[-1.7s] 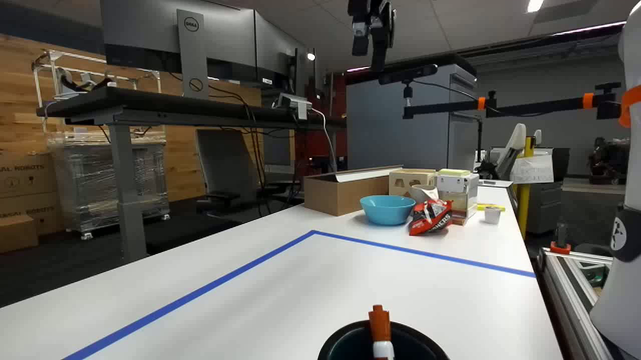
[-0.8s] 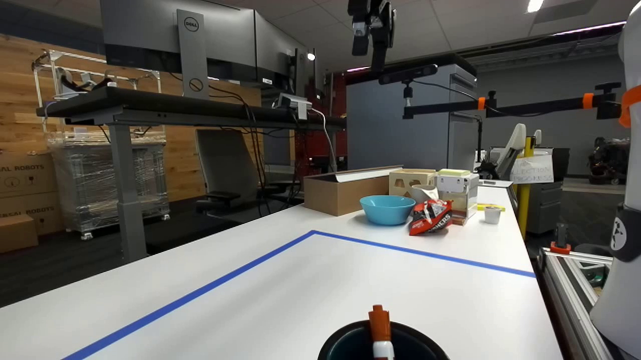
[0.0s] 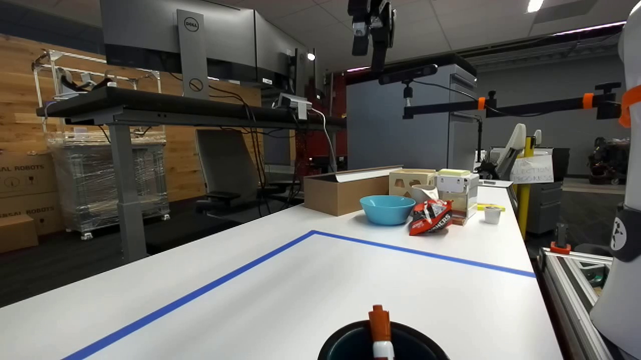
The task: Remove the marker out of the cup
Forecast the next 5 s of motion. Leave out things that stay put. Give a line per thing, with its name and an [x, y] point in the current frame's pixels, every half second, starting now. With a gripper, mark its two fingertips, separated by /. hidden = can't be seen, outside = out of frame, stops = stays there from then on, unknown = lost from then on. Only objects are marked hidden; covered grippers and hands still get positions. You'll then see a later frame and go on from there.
gripper: [377, 71]/[361, 58] [377, 71]/[361, 58] [377, 71]/[361, 58] [377, 71]/[361, 58] [376, 88]/[351, 70] [385, 125]/[339, 111] [388, 134]/[343, 121] [393, 160]/[334, 140] [402, 185]/[329, 167] [407, 224]/[321, 215] [424, 258]/[333, 258]

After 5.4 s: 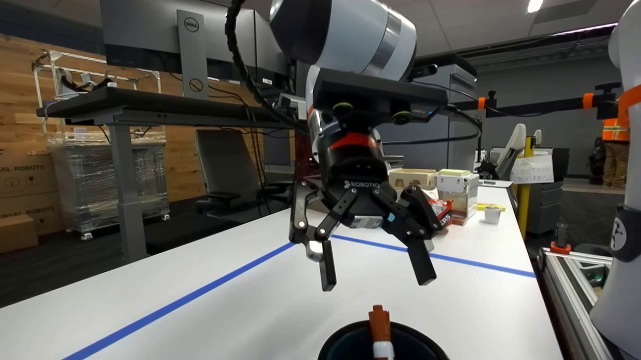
brown-capped Expo marker: [384, 359] [384, 359] [384, 359] [384, 359] [384, 359] [386, 358] [382, 353] [365, 317] [351, 251] [373, 221] [386, 249]
gripper: [425, 282]/[336, 288] [423, 299]/[338, 308] [410, 327]/[369, 332] [407, 333]/[374, 337] [409, 334]/[375, 338] [401, 334]/[381, 337] [399, 332]/[380, 334] [388, 283]/[368, 283] [365, 204]/[351, 201] [390, 199]/[379, 195] [414, 240]/[402, 238]

